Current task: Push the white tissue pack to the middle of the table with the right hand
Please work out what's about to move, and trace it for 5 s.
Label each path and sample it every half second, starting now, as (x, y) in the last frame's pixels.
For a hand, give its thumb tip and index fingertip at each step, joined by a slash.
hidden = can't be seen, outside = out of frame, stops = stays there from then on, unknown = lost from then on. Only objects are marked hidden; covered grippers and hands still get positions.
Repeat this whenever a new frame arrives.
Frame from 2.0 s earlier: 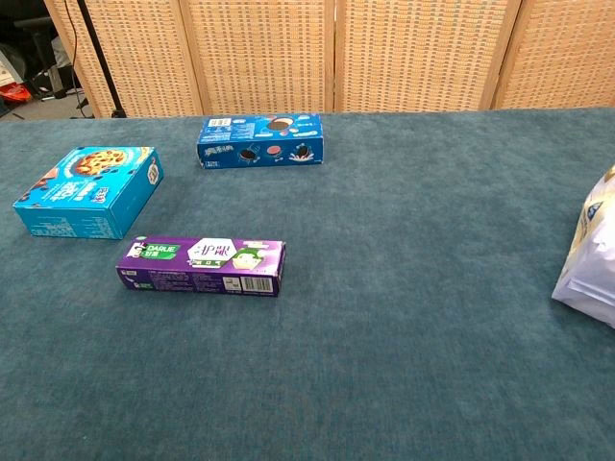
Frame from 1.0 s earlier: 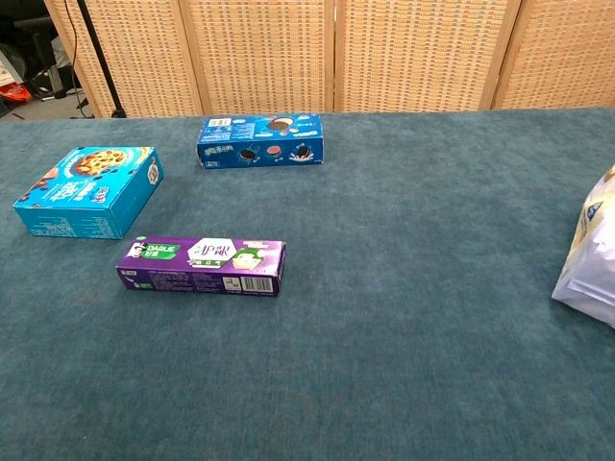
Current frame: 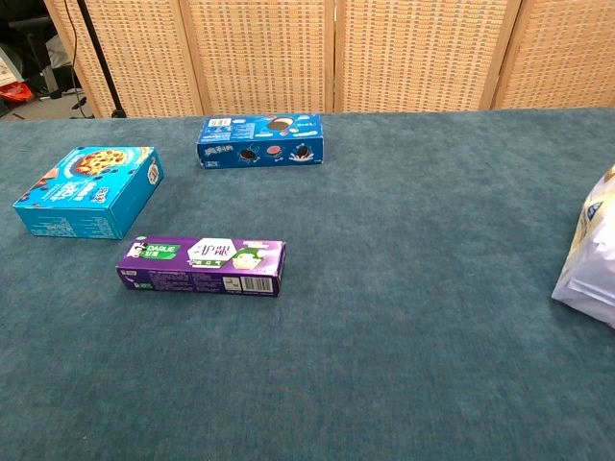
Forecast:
white tissue pack: (605, 248) (593, 240) (548, 236) (480, 229) (432, 224) (426, 223) (427, 223) (428, 223) (421, 217) (404, 203) (389, 183)
right robot hand: outside outside outside (502, 227)/(475, 203) (474, 214)/(452, 193) (464, 192)/(439, 167) (484, 187)/(428, 100) (535, 252)/(442, 145) (505, 264)/(427, 160) (465, 224)/(414, 120) (462, 185)/(426, 90)

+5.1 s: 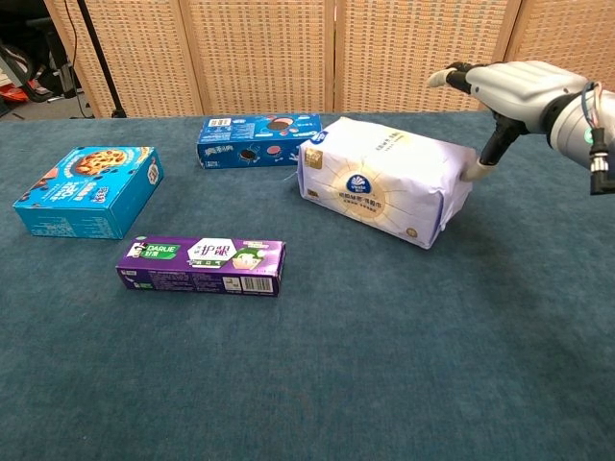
white tissue pack: (386, 180) (385, 177) (385, 177) (385, 177) (373, 181) (338, 189) (312, 189) (291, 191) (282, 191) stops
right robot hand: (461, 177)/(429, 84) (491, 101)/(457, 32) (503, 70)/(467, 64) (464, 128)/(433, 122) (421, 151)/(395, 139) (381, 162)/(357, 148) (343, 154)/(321, 144) (310, 151)/(293, 142) (338, 83)/(314, 73) outside outside

